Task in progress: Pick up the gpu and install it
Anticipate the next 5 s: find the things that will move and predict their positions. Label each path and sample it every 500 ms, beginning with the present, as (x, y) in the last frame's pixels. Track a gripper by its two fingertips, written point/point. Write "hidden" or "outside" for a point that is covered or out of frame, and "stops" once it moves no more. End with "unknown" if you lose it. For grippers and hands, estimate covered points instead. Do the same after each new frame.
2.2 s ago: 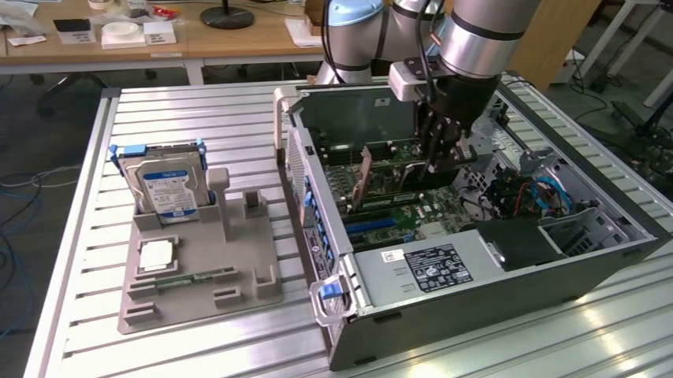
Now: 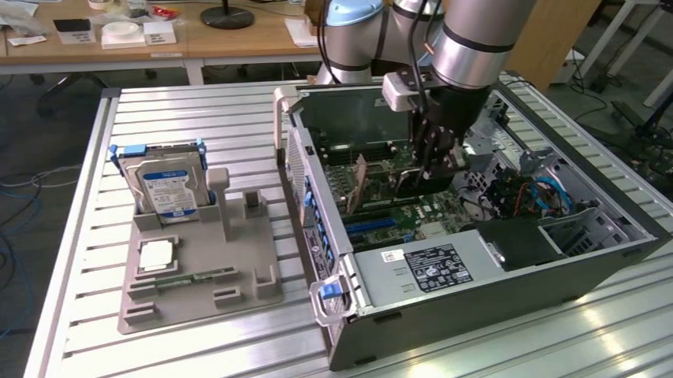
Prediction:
graphics card with metal bracket: (405, 182) (402, 185) (402, 186) (400, 187) (398, 189) (395, 190) (394, 191) (393, 191) stops
gripper: (415, 175)/(420, 184) (414, 177)/(418, 186) (412, 178)/(417, 187) (411, 180)/(415, 188) (409, 182)/(414, 190) (407, 183)/(412, 191) (405, 184)/(409, 192) stops

